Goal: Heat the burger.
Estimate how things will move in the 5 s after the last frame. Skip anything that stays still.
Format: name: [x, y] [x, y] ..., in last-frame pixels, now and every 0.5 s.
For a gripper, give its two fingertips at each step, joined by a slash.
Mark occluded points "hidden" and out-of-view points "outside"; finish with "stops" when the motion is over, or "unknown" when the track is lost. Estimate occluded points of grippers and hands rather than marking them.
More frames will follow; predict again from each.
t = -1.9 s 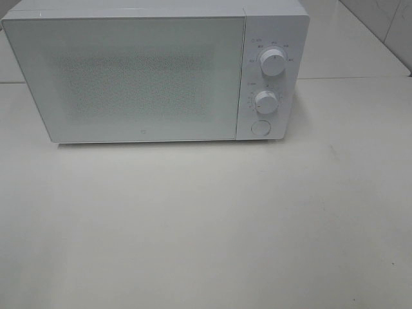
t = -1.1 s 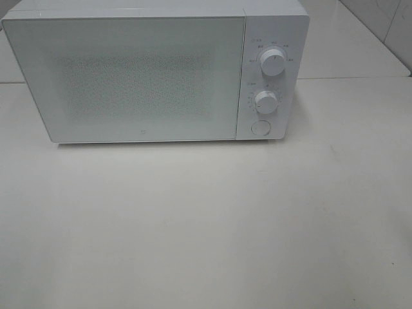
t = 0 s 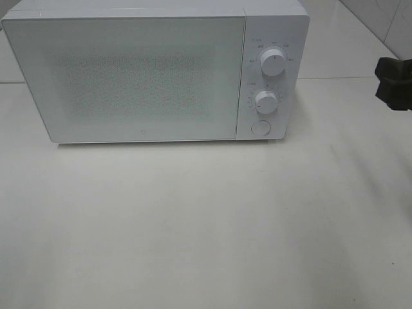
black robot gripper: [382, 61]/[388, 60] [339, 100]/[346, 100] [293, 135]/[299, 134] [283, 128]/[288, 129] [277, 125]/[281, 127] [287, 134]/[288, 139] [281, 146]/[281, 151] [275, 138]/[276, 143] [269, 130]/[270, 134] [264, 128]/[265, 132] [262, 126]/[262, 131]

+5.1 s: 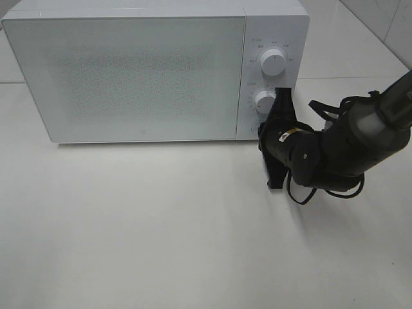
white microwave door: [131, 80] [131, 80] [131, 80] [131, 81] [117, 106] [82, 139] [59, 153] [50, 156] [42, 158] stops
black robot gripper: [261, 126]/[262, 131] [260, 125]/[261, 130] [259, 125]/[260, 129] [258, 124]/[259, 129] [258, 124]/[258, 129] [257, 124]/[258, 129] [254, 128]/[255, 132] [248, 134]/[250, 139] [241, 146]/[244, 150] [240, 179]/[243, 182] [262, 198]/[267, 199]

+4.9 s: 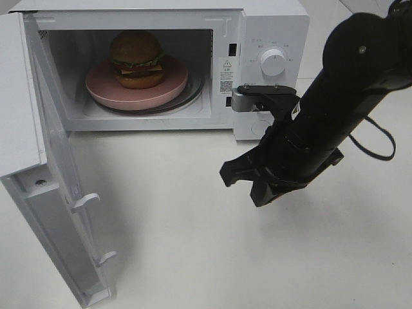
black robot gripper: [256, 201]/[260, 203] [290, 182]/[296, 180] [267, 160]/[272, 162] [238, 133]/[244, 145] [211, 111]/[222, 143] [200, 106]/[214, 152] [182, 100]/[194, 141] [172, 95]/[182, 134] [161, 90]/[169, 127] [157, 88]/[164, 124] [154, 87]/[161, 122]

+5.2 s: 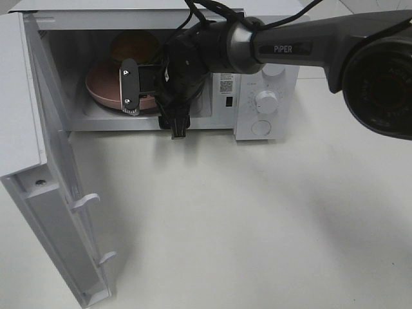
pink plate: [136, 83] [136, 83] [136, 83] [147, 84] [157, 85] [158, 92] [150, 102] [144, 115] [161, 134] [195, 143] [230, 145]
burger: [136, 60] [136, 60] [136, 60] [149, 60] [160, 62] [161, 67] [153, 75] [148, 85] [163, 102] [196, 108] [229, 107]
black robot gripper: [153, 86]/[160, 121] [147, 83]/[154, 116] [143, 89]/[149, 115] [147, 98]/[149, 109] [155, 101]/[156, 109] [158, 109]/[160, 117] [155, 122]/[157, 130] [155, 138]/[157, 146] [176, 161]/[178, 170] [222, 175]/[225, 184] [259, 182]/[263, 193]

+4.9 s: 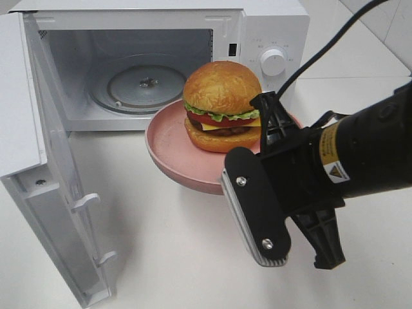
pink plate: [224, 144] [267, 150] [342, 150] [401, 151] [411, 154] hidden hidden hidden [411, 251] [411, 247] [411, 244]
burger: [223, 107] [269, 108] [345, 108] [404, 116] hidden hidden hidden hidden hidden hidden hidden
black robot gripper: [254, 180]/[257, 191] [290, 195]/[296, 212] [353, 197]/[358, 216] [405, 199]/[406, 217] outside [411, 212]/[411, 225] [411, 210]/[411, 222] [401, 237]/[396, 249] [394, 249]/[389, 261] [392, 241]/[375, 261] [397, 227]/[381, 250]

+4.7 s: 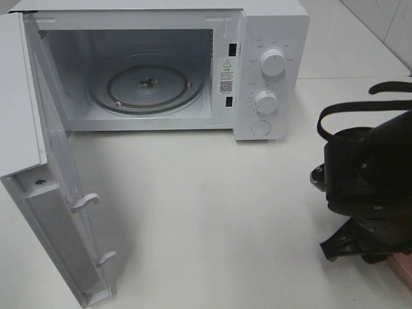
black robot gripper: [391, 236]/[370, 259] [400, 222]/[387, 245] [409, 208]/[405, 231] outside outside outside outside outside outside outside outside

